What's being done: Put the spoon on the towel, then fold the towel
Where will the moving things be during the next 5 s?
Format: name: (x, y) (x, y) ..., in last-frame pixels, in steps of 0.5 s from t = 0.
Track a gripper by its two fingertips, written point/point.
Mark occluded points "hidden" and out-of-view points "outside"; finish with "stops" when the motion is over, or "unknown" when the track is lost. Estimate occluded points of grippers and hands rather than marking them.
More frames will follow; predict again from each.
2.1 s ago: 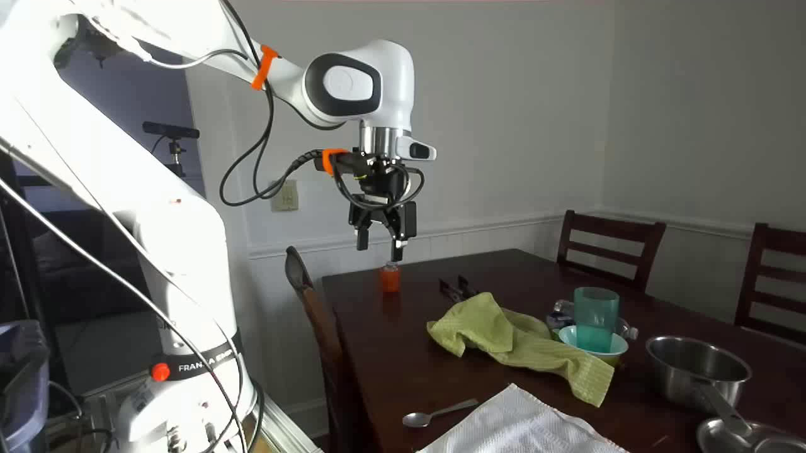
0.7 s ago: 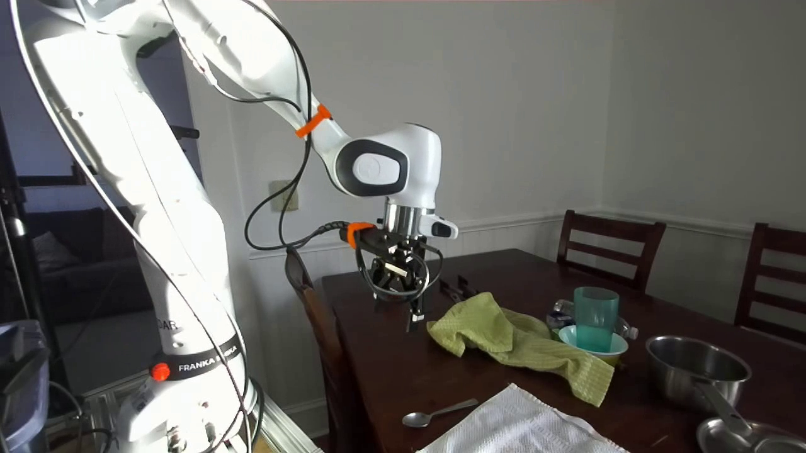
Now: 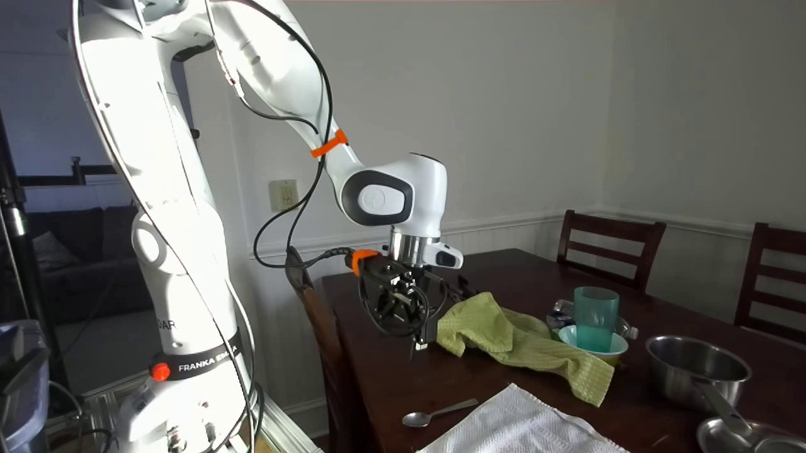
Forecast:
gripper: (415, 360)/(387, 339) (415, 362)/(386, 341) (418, 380)/(390, 358) (428, 393)/(402, 370) (427, 396)/(402, 372) (424, 398)/(399, 374) (422, 401)/(399, 377) (424, 408)/(401, 383) (425, 407)/(401, 383) (436, 412)/(413, 388) (442, 420)/(423, 401)

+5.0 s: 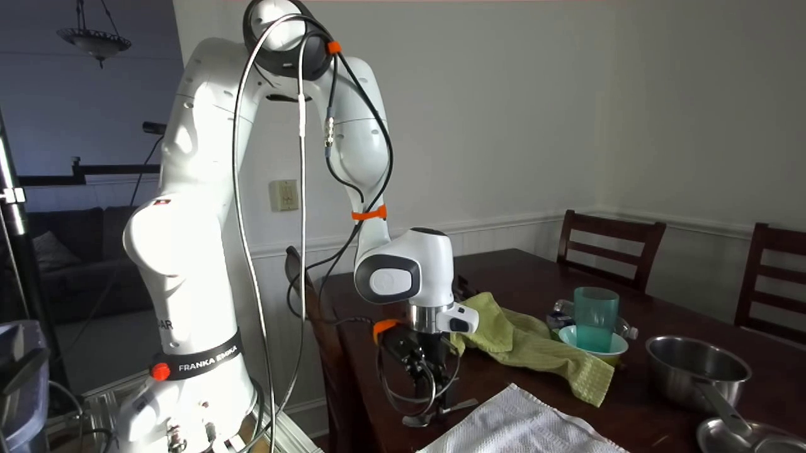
metal spoon: (438, 411) (440, 411) (453, 412) (473, 414) (480, 415) (493, 427) (517, 446) (529, 452) hidden hidden hidden
gripper: (442, 420)/(423, 401) (442, 420)/(435, 413) (448, 415)/(445, 413) (475, 419)/(473, 417) (481, 419)/(478, 417) (496, 433)/(493, 430) outside outside outside outside/(534, 443) (547, 418)/(512, 394)

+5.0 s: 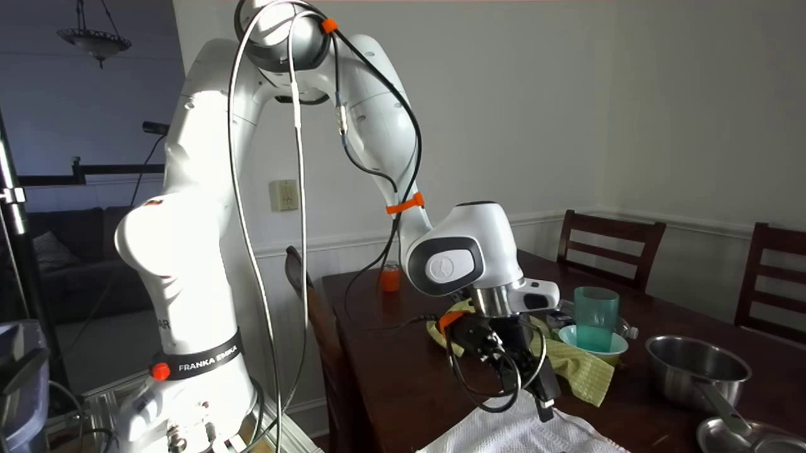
white towel: (521, 430) (521, 430) (521, 430) (524, 432) (529, 435) (534, 438) (537, 444) (541, 448) stops
gripper: (547, 418)/(512, 394) (521, 401)/(497, 378) (516, 409)/(497, 387) (515, 408)/(507, 398) (527, 412)/(526, 411) (560, 419)/(558, 418) (579, 445)/(577, 443) outside outside/(551, 426) (514, 445)/(480, 412) outside/(440, 418)

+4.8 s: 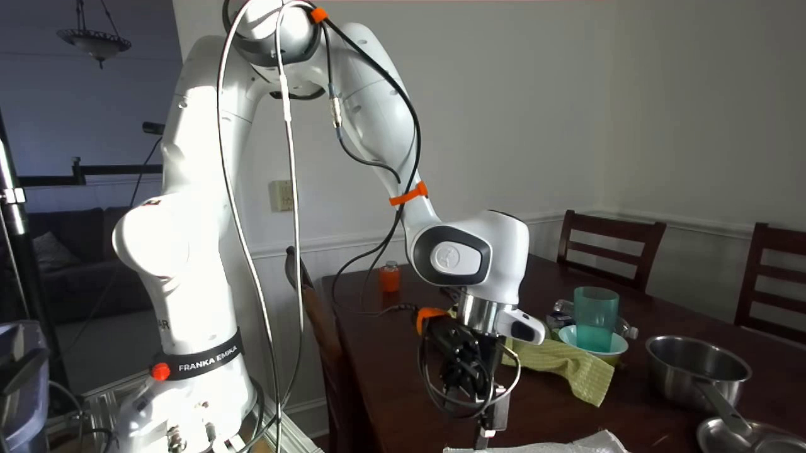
white towel: (547, 448) (547, 448) (547, 448) (549, 447) (557, 447) (569, 448) (583, 448) (591, 448) (592, 448) (597, 448) hidden
gripper: (480, 447)/(451, 414) outside/(434, 426) outside/(449, 446) outside/(453, 449) outside/(487, 452) outside outside outside outside outside outside

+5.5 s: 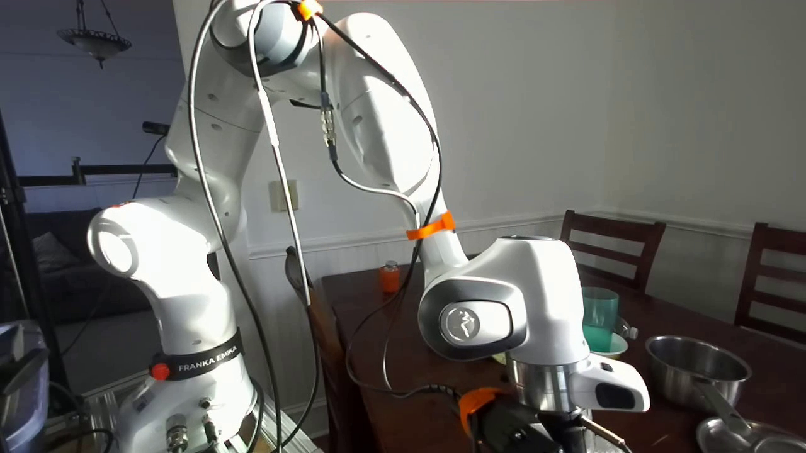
white towel: hidden hidden hidden hidden hidden (604, 450) (589, 441) (567, 428) stops
gripper: outside outside outside outside outside outside (581, 444)/(575, 441) (537, 408)/(533, 406) (536, 421)/(518, 414) (574, 404)/(527, 383) (619, 390)/(555, 363)

